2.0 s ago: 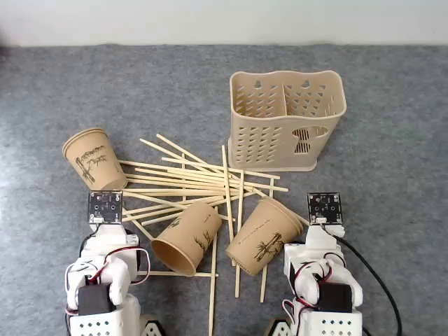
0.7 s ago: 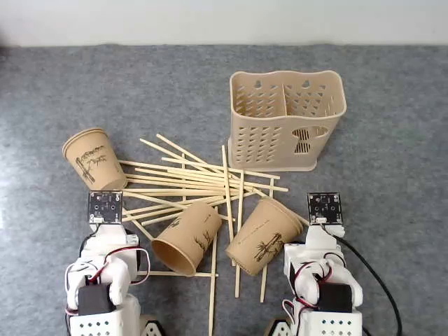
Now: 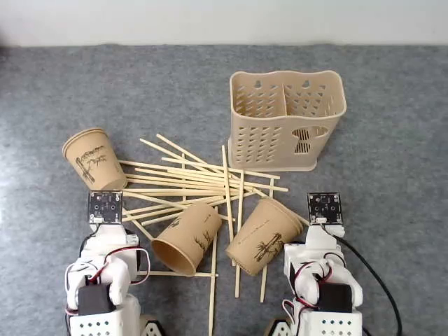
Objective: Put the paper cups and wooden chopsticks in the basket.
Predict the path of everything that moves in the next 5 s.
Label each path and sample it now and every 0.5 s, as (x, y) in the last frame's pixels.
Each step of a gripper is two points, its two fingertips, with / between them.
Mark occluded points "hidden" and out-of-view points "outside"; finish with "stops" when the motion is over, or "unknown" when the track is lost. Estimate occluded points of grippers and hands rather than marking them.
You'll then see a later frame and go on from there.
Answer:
brown paper cup: (265, 235) (264, 235) (259, 233) (266, 240) (291, 276) stops
right gripper: (300, 242)/(323, 241) (299, 242)/(323, 241) (294, 240)/(318, 238) (302, 213)/(327, 210) (307, 195)/(333, 192) (335, 224)/(363, 227) (337, 226)/(363, 229) (331, 234)/(356, 236) (317, 254)/(339, 256) (319, 244)/(341, 246) (315, 252)/(336, 254)

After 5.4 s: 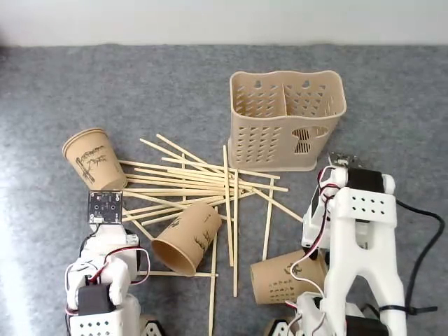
brown paper cup: (289, 277) (288, 276) (292, 265) (333, 211) (351, 200) (346, 206) (345, 207) stops
brown paper cup: (186, 239) (186, 239) (186, 239) (186, 239) (186, 239) (186, 239) (186, 239) (186, 239) (191, 240) (196, 242) (196, 242)
left gripper: (106, 230)/(127, 231) (106, 230)/(127, 231) (106, 230)/(127, 231) (106, 230)/(127, 231) (106, 230)/(127, 231) (106, 230)/(127, 231) (108, 221)/(130, 230) (109, 212)/(132, 228) (133, 220)/(150, 239) (134, 215)/(155, 239) (133, 215)/(156, 243)
right gripper: (313, 258)/(332, 260) (314, 257)/(325, 259) (320, 240)/(329, 242) (357, 194)/(365, 195) (361, 188)/(368, 185) (344, 190)/(351, 186) (343, 198)/(349, 194) (341, 206)/(347, 202) stops

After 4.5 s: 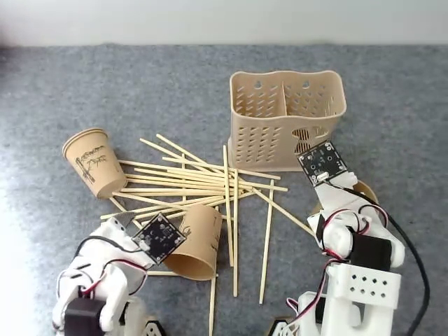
brown paper cup: (196, 242) (196, 242) (196, 242) (196, 242) (196, 237) (196, 230) (195, 223) (213, 206) (253, 196) (311, 187) (351, 194)
left gripper: (134, 215)/(155, 239) (133, 215)/(156, 243) (138, 224)/(162, 254) (147, 239)/(170, 269) (157, 235)/(175, 258) (167, 226)/(179, 241) (177, 217)/(184, 224) (194, 200)/(201, 206) (229, 189)/(236, 196) (286, 180)/(293, 186) (329, 183)/(336, 189)
right gripper: (339, 208)/(346, 204) (339, 208)/(346, 204) (339, 208)/(346, 204) (339, 208)/(346, 204) (337, 208)/(347, 202) (333, 208)/(349, 201) (329, 209)/(351, 199) (347, 214)/(372, 209) (359, 216)/(386, 215) (368, 235)/(400, 234) (356, 242)/(387, 235)

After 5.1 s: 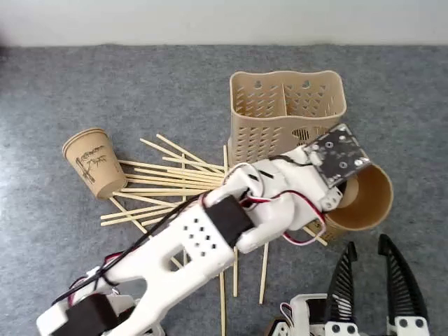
brown paper cup: (358, 196) (357, 207) (343, 205) stops
brown paper cup: (94, 162) (94, 162) (94, 162) (94, 162) (94, 162) (95, 163) (97, 168) (105, 179) (120, 185) (124, 193) (123, 198)
wooden chopstick: (174, 205) (174, 205) (174, 205) (174, 205) (174, 205) (174, 205) (175, 208) (186, 213) (190, 214) stops
left gripper: (337, 184)/(344, 190) (340, 193)/(352, 203) (324, 149)/(352, 166) (222, 106)/(260, 118) (82, 111)/(118, 119) (53, 108)/(81, 118) (57, 118)/(79, 130) (69, 138)/(86, 150) (102, 165)/(118, 177) (113, 186)/(130, 199) (112, 192)/(129, 206)
right gripper: (352, 242)/(383, 234) (352, 242)/(383, 234) (352, 242)/(382, 235) (349, 244)/(379, 236) (339, 243)/(368, 236) (325, 230)/(351, 222) (324, 231)/(350, 223) stops

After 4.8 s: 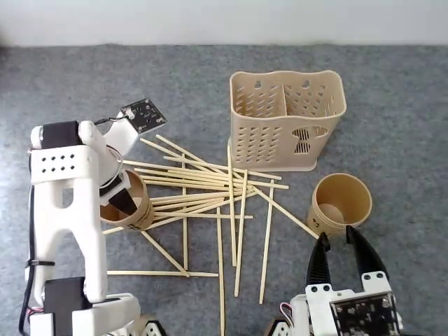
brown paper cup: (124, 198) (123, 198) (122, 197) (119, 194) (122, 187) (157, 174) (223, 171) (283, 185) (343, 199) stops
wooden chopstick: (190, 215) (190, 215) (190, 215) (190, 215) (190, 208) (189, 202) (188, 206) stops
left gripper: (116, 197)/(134, 211) (105, 185)/(122, 199) (97, 175)/(113, 188) (98, 174)/(109, 183) (104, 171)/(112, 176) (140, 163)/(147, 169) (202, 165)/(209, 170) (261, 175)/(268, 181) (321, 186)/(328, 192) (325, 171)/(339, 184) (330, 156)/(350, 176)
right gripper: (323, 233)/(349, 225) (323, 233)/(349, 225) (323, 233)/(349, 225) (323, 234)/(348, 226) (323, 234)/(348, 227) (323, 234)/(348, 227) (325, 237)/(350, 229) (329, 243)/(356, 236) (334, 250)/(362, 242) stops

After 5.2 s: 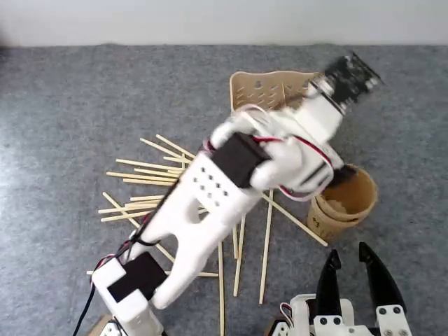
brown paper cup: (339, 206) (339, 206) (339, 206) (339, 206) (339, 206) (338, 205) (345, 191) (370, 145) (353, 93) (338, 73) (324, 77)
brown paper cup: (341, 203) (341, 203) (341, 203) (341, 203) (341, 203) (340, 202) (346, 189) (373, 143) (356, 90) (340, 70) (326, 75)
brown paper cup: (345, 197) (344, 199) (343, 200) (343, 200) (343, 200) (342, 199) (348, 186) (376, 141) (359, 87) (343, 67) (328, 72)
left gripper: (332, 150)/(355, 172) (235, 125)/(264, 139) (156, 126)/(187, 135) (106, 151)/(137, 158) (105, 179)/(132, 185) (110, 196)/(137, 201) (115, 205)/(141, 211) (122, 217)/(145, 224) (123, 220)/(146, 226) stops
right gripper: (334, 250)/(362, 242) (328, 242)/(354, 234) (319, 218)/(345, 210) (324, 191)/(349, 184) (326, 201)/(347, 194) (325, 204)/(338, 199) (335, 192)/(342, 188) (355, 153)/(363, 149) (337, 104)/(346, 99) (323, 84)/(331, 79) (311, 86)/(318, 81)

